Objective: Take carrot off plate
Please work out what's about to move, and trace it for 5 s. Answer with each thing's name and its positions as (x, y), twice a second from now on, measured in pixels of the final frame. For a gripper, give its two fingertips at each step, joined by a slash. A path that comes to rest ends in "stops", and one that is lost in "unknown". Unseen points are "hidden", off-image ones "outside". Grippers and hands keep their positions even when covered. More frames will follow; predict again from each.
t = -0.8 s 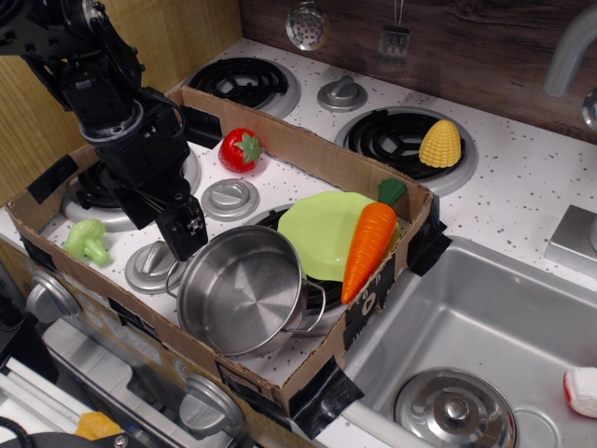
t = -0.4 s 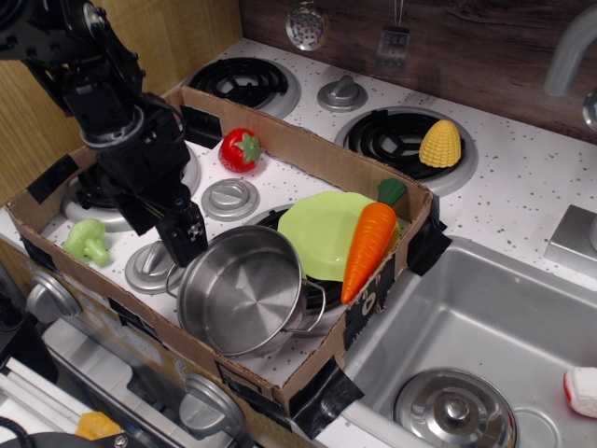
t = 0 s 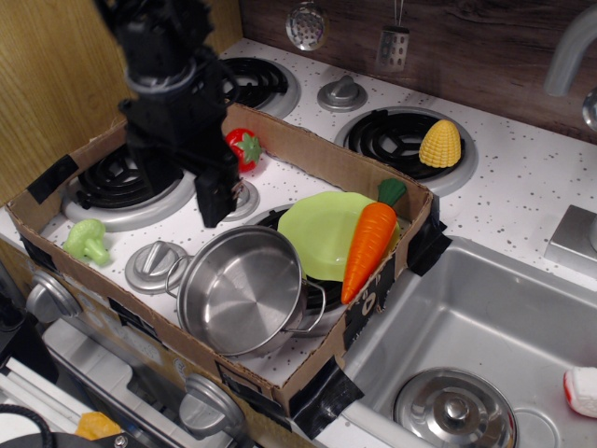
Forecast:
orange toy carrot: (370, 241) (370, 241) (370, 241) (369, 240) (365, 238) (344, 236) (357, 231) (333, 168) (269, 154) (197, 159) (172, 198)
black robot gripper: (158, 192)/(212, 224) (221, 200)/(289, 225) (291, 216)/(368, 236) (306, 224)/(382, 242) (321, 231)/(391, 248) (318, 233)/(369, 243) (333, 236)/(383, 240) (308, 182)/(359, 183) (253, 158)/(298, 170) (192, 161)/(225, 178) (168, 196)/(196, 215)

